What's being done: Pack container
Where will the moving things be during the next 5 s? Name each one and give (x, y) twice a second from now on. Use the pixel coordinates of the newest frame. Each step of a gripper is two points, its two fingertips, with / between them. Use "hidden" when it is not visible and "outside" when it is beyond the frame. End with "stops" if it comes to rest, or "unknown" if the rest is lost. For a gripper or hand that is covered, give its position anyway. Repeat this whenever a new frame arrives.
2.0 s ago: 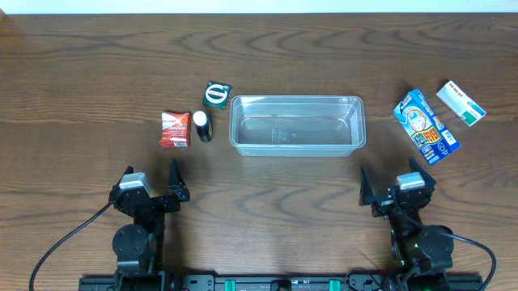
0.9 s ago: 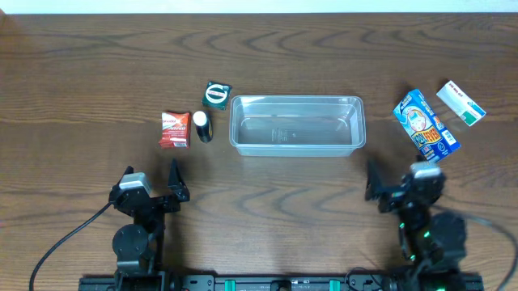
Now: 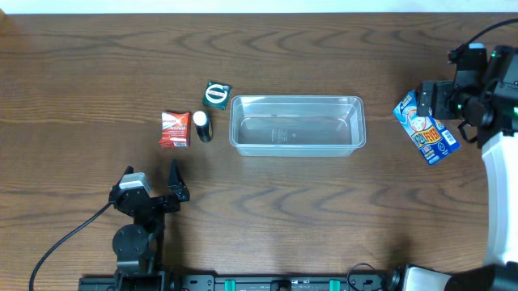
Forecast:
blue printed box: (427, 127) (427, 127) (425, 127) (426, 118) (412, 83) (338, 94) (320, 112) (316, 119) (314, 124) stops
robot's right gripper: (417, 91)/(462, 90) (415, 110)/(454, 105) (417, 123)/(429, 122) (430, 113)/(430, 113) (415, 70)/(415, 70) (319, 103)/(319, 103) (317, 111)/(317, 111) (310, 116)/(310, 116) (311, 124)/(311, 124) (313, 139)/(311, 117) (311, 145)/(308, 106)

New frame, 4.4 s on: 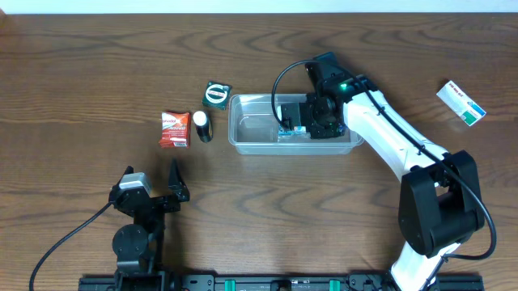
blue printed box: (312, 125) (313, 126) (314, 126) (314, 127) (314, 127) (314, 127) (315, 132) (315, 138) stops
robot's right gripper: (311, 128)/(310, 120) (312, 148)/(309, 110) (301, 143)/(307, 101) (294, 101)/(301, 92) (305, 101)/(306, 101) (313, 109)/(313, 109) (316, 117)/(316, 117) (314, 126)/(314, 126) (328, 118)/(332, 117) (331, 135)/(335, 134) (323, 145)/(326, 144)

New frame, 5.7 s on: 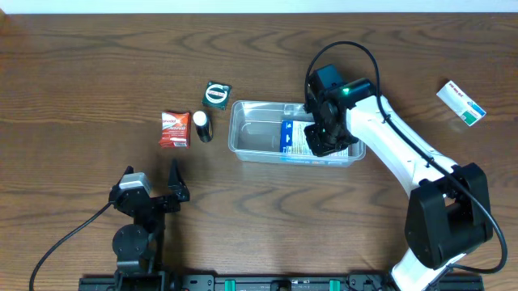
white and green box: (461, 103) (461, 103) (461, 103) (461, 103) (461, 103) (460, 102) (458, 103) (438, 109) (393, 118) (348, 128) (329, 133)
robot's right gripper: (318, 151)/(323, 150) (325, 129)/(338, 126) (414, 68)/(458, 68) (457, 88)/(502, 83) (447, 106)/(486, 98) (454, 105)/(472, 102) (453, 112)/(464, 112) (454, 100)/(460, 100) (387, 71)/(391, 69) (332, 133)/(335, 130) (327, 138)/(329, 135)

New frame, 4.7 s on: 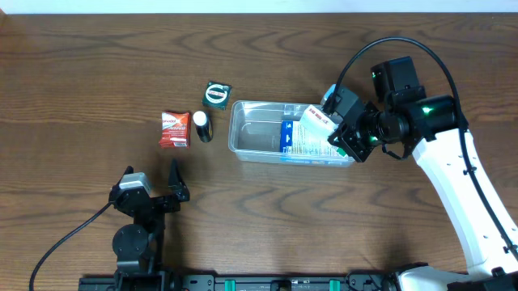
white and green box: (329, 132) (328, 133) (327, 135) (325, 138) (324, 143) stops
robot's right gripper: (331, 140)/(334, 136) (323, 139)/(325, 135) (328, 142)/(330, 139) (325, 153)/(335, 135) (326, 148)/(334, 139) (322, 147)/(326, 145) (317, 150)/(320, 149) (317, 149)/(319, 148) (318, 149)/(320, 148) (320, 151)/(322, 150) (327, 136)/(329, 135)

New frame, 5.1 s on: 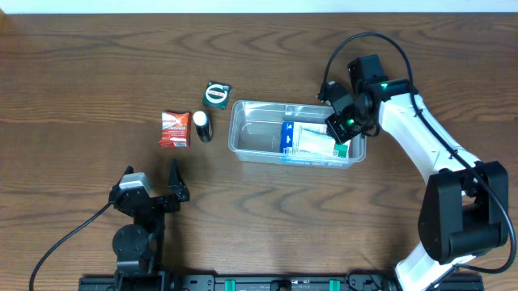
robot's left gripper: (132, 168)/(174, 163) (132, 168)/(174, 163) (132, 168)/(174, 163) (132, 168)/(174, 163) (147, 171)/(187, 169) (143, 115)/(186, 116) (142, 111)/(181, 109) (151, 121)/(186, 120) (157, 128)/(190, 128) (163, 130)/(186, 130) (164, 133)/(183, 131)
robot's right gripper: (329, 133)/(331, 132) (330, 132)/(332, 131) (420, 73)/(442, 74) (455, 90)/(494, 112) stops

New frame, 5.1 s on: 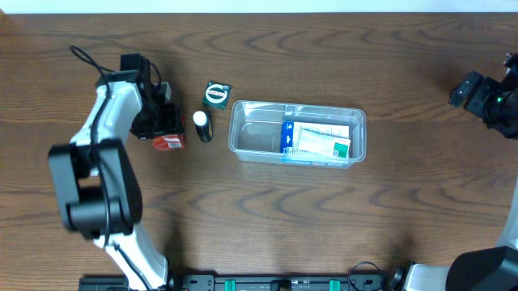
small red box: (169, 132) (197, 79) (271, 107) (272, 125) (268, 134) stops
robot's left gripper: (162, 131)/(182, 129) (190, 76)/(214, 78) (266, 105)/(287, 108) (267, 120)/(287, 123) (260, 131)/(279, 133) (260, 134)/(279, 136) (260, 137)/(282, 138) (259, 136)/(283, 138) (258, 136)/(284, 138) (260, 115)/(288, 120) (218, 72)/(250, 74)

